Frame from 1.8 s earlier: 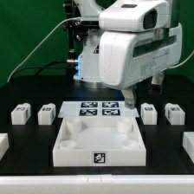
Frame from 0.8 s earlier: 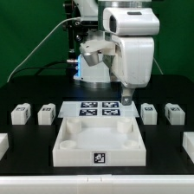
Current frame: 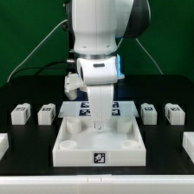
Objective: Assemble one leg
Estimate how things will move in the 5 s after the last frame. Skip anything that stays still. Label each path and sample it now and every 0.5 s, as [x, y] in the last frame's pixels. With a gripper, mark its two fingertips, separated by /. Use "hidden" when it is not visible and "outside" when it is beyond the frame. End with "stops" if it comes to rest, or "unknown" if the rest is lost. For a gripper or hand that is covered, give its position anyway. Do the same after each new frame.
white square tabletop: [99, 142] [99, 142] [103, 143] [104, 144] [104, 145] [133, 153] [151, 157] stops
gripper: [98, 129]/[95, 116] [98, 131]/[96, 120] [97, 126]/[96, 124] [97, 126]/[96, 124] [98, 127]/[98, 125] [131, 134]/[131, 133] [140, 137]/[140, 136] [140, 140]/[138, 133] [141, 145]/[137, 129] [141, 146]/[137, 129] [144, 126]/[148, 112]

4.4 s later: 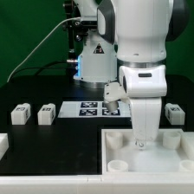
gripper: [141, 146]/[137, 129] [140, 131]/[142, 116] [163, 118]/[182, 109] [165, 115]/[192, 110] [167, 113]/outside [174, 104]/outside [171, 105]/outside [167, 109]/[192, 108] [165, 113]/[191, 112] [165, 113]/[190, 112] [172, 113]/[183, 112]

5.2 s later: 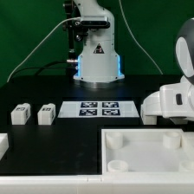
white table leg with tags: [177, 114] [177, 114] [180, 91] [184, 73] [187, 75] [191, 77] [192, 82] [192, 102] [191, 117] [190, 126] [190, 135]
gripper: [172, 113]/[183, 112] [172, 112]/[183, 112] [174, 87]/[186, 86] [178, 66]/[192, 64] [182, 69]/outside outside [187, 80]/outside [187, 105]/outside [185, 111]/outside [183, 122]/outside [183, 132]/outside

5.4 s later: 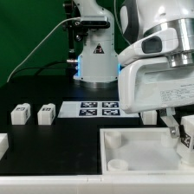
gripper: [182, 136]/outside [183, 139]/outside [178, 141]/outside [173, 141]/outside [173, 140]/outside [177, 126]/outside [178, 132]/outside [177, 137]/outside [183, 135]/outside [183, 137]/outside [184, 135]/outside

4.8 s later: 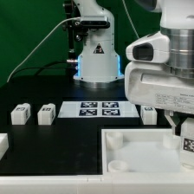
gripper: [183, 135]/outside [186, 134]/outside outside [185, 131]/outside [176, 136]/outside [175, 140]/outside [185, 140]/outside [188, 140]/outside outside [185, 136]/outside [177, 141]/outside

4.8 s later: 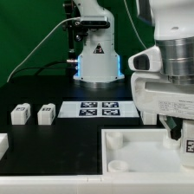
gripper: [179, 139]/outside [169, 145]/outside [181, 143]/outside [183, 141]/outside [182, 140]/[189, 147] [175, 139]/outside [174, 141]/outside [186, 142]/outside [185, 141]/outside [190, 141]/outside [179, 139]/outside

